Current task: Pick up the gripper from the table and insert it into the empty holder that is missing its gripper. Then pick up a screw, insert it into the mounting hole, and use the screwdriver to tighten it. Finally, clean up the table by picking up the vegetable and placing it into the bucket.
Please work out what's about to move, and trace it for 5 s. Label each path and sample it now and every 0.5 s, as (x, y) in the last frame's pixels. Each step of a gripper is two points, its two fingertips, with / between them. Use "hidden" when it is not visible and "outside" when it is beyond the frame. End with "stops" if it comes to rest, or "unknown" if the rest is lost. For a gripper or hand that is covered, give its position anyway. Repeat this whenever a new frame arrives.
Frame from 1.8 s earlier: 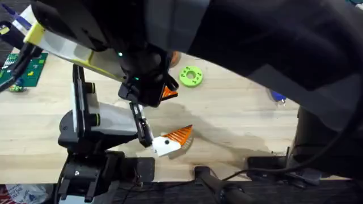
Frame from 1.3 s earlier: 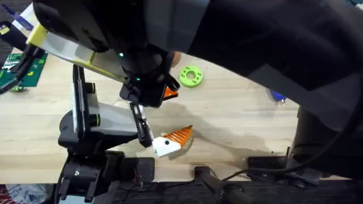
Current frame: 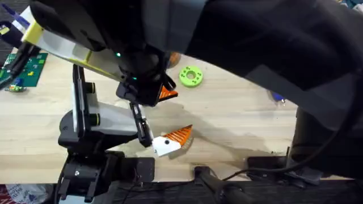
right gripper: (149, 94)/(151, 90) (148, 95)/(151, 91) (148, 95)/(151, 91) (144, 102)/(161, 75) (144, 101)/(163, 71) (145, 97)/(157, 79) (147, 95)/(151, 89) (146, 95)/(150, 90) (145, 96)/(154, 82) (142, 102)/(164, 68) (142, 96)/(169, 58)

